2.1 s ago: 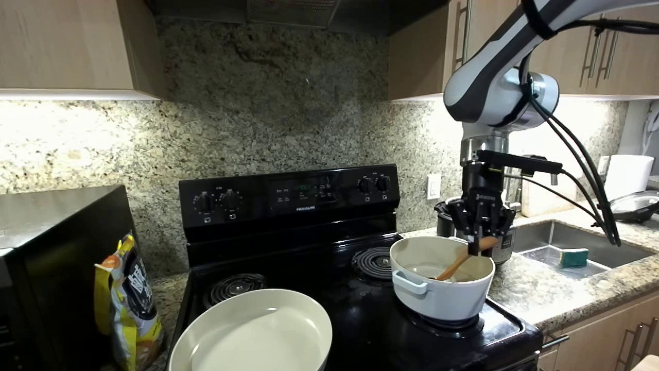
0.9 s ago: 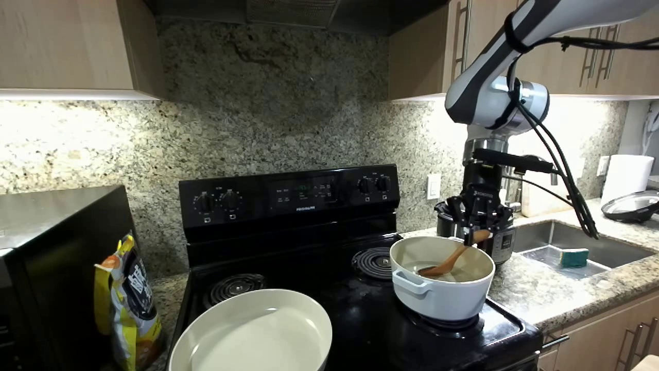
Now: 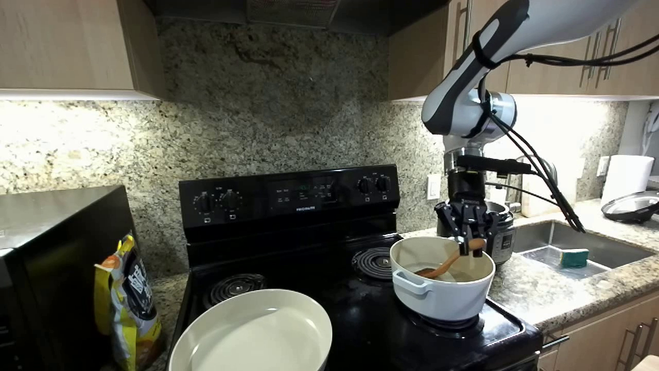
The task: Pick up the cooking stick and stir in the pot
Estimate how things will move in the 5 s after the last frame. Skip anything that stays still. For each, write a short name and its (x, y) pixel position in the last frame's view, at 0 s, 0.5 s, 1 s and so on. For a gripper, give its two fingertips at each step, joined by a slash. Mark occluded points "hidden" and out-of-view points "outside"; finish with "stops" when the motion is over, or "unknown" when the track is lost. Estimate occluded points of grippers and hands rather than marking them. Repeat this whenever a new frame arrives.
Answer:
wooden spoon: (450, 262) (452, 263) (461, 265) (464, 264) (457, 261) (448, 261) (443, 263) (450, 269) (461, 271) (458, 267) (452, 264)
gripper: (478, 258)/(466, 257) (479, 259)/(468, 259) (488, 260)/(476, 261) (490, 259)/(478, 260) (484, 255)/(473, 255) (472, 255)/(462, 255) (470, 261)/(459, 263) (480, 274)/(469, 277) (491, 277)/(480, 279) (491, 266)/(480, 268) (484, 264)/(473, 265)

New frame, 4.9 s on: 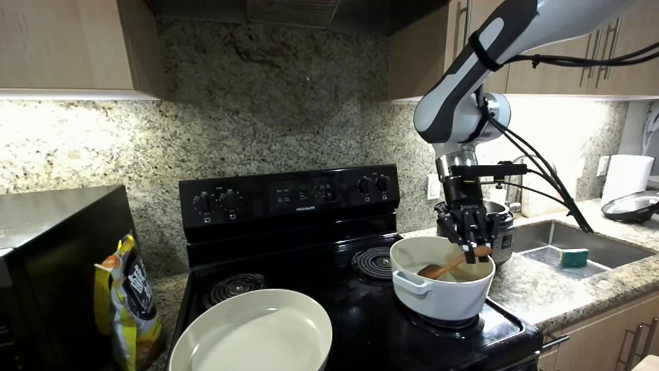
wooden spoon: (452, 264) (450, 264) (449, 266) (462, 270) (464, 268) (458, 266) (453, 268) (449, 271) (450, 276) stops
gripper: (484, 263)/(473, 265) (483, 263)/(472, 264) (479, 266)/(469, 268) (493, 276)/(481, 278) (498, 273)/(486, 274) (491, 267)/(480, 269) (482, 268)/(472, 270) (483, 278)/(474, 280) (484, 284)/(470, 287) (487, 278)/(459, 284) (486, 286)/(455, 292)

